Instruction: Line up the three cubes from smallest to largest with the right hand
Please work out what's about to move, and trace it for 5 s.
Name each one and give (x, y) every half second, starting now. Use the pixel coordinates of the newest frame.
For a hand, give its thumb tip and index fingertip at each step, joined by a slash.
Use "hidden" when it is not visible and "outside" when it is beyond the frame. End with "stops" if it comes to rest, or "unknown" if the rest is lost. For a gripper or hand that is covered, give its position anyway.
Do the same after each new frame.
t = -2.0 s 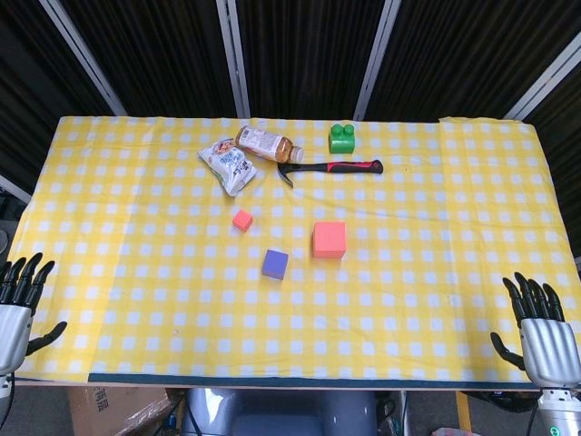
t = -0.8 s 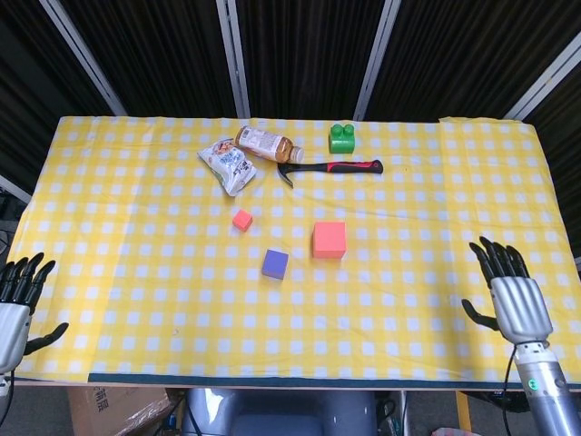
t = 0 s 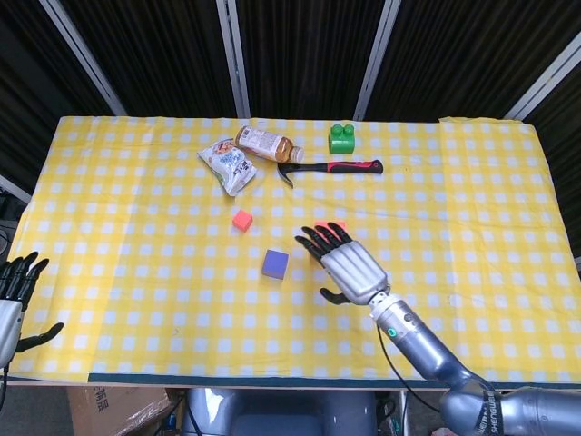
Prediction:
purple cube: (275, 264) (275, 264) (275, 264) (275, 264) (275, 264) (271, 268) (277, 254) (285, 243) (290, 241) (293, 240) (297, 239)
left robot hand: (63, 324)/(47, 260) (64, 327)/(51, 262) (67, 328)/(54, 263) (68, 329)/(56, 263) (69, 330)/(57, 264) (70, 330)/(59, 264) stops
right robot hand: (321, 290)/(296, 238) (275, 287)/(252, 246) (270, 286)/(248, 244) (273, 282)/(253, 241) (278, 279)/(262, 242) (277, 282)/(263, 247) (283, 268)/(270, 233) (291, 258)/(278, 223) (295, 256)/(283, 221) (297, 255)/(286, 220) (301, 253)/(290, 218)

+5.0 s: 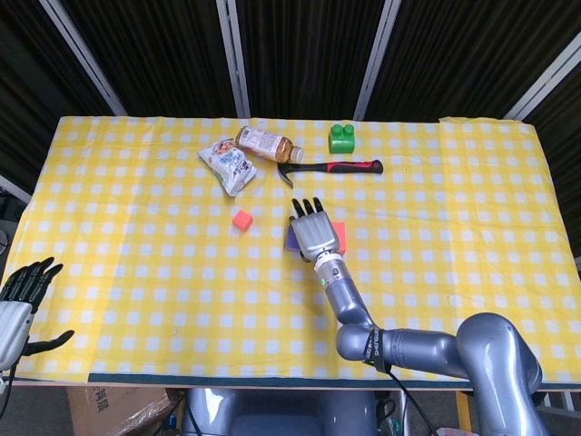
right robot hand: (301, 253)/(290, 218) (298, 256)/(285, 220) (283, 252)/(268, 214) (268, 246)/(255, 209) (256, 240)/(245, 201) (245, 242)/(235, 204) (243, 242)/(234, 205) (243, 240)/(234, 205) (245, 237)/(237, 205) (247, 235)/(240, 208) (246, 233)/(241, 212)

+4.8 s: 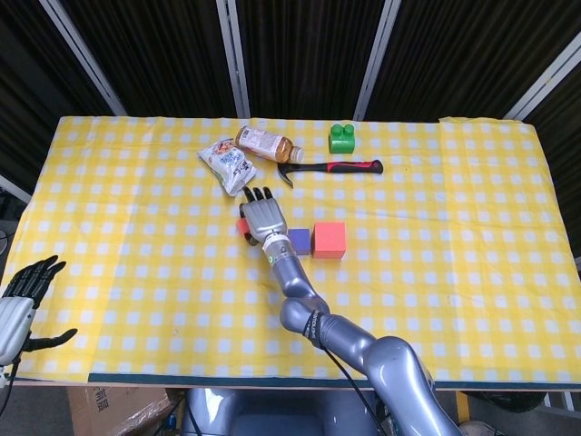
small red cube: (246, 225) (243, 225) (248, 227) (251, 227) (257, 230) (266, 235) (272, 239) (276, 242) stops
right robot hand: (247, 233)/(242, 212) (245, 233)/(240, 213) (250, 235)/(246, 214) (253, 235)/(249, 214) (258, 239)/(255, 217) (266, 244)/(264, 222) (272, 248)/(271, 227) (275, 251)/(274, 229) (276, 253)/(275, 228) (269, 258)/(263, 229) (268, 265)/(259, 237)

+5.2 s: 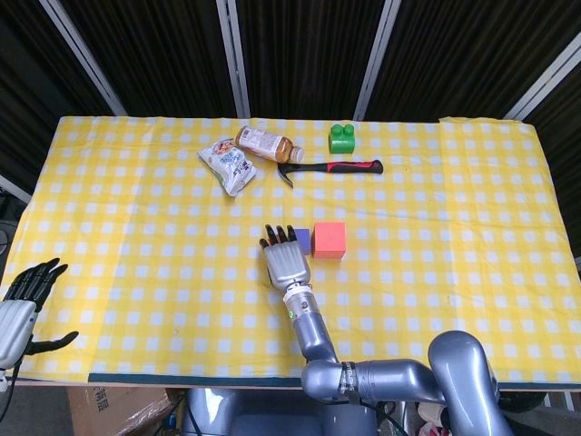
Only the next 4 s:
small red cube: (277, 243) (277, 243) (278, 243) (282, 243) (289, 242) stops
left robot hand: (77, 332)/(66, 265) (77, 332)/(67, 265) (77, 333)/(67, 266) (77, 333)/(67, 266) (77, 333)/(67, 266) (77, 333)/(66, 266) (74, 333)/(63, 266) (73, 329)/(59, 263) (70, 327)/(54, 263)
right robot hand: (271, 267)/(261, 241) (271, 267)/(261, 243) (271, 266)/(262, 243) (278, 263)/(270, 240) (281, 261)/(277, 238) (281, 263)/(274, 239) (277, 272)/(264, 242) (369, 258)/(359, 214) (471, 302)/(477, 254)

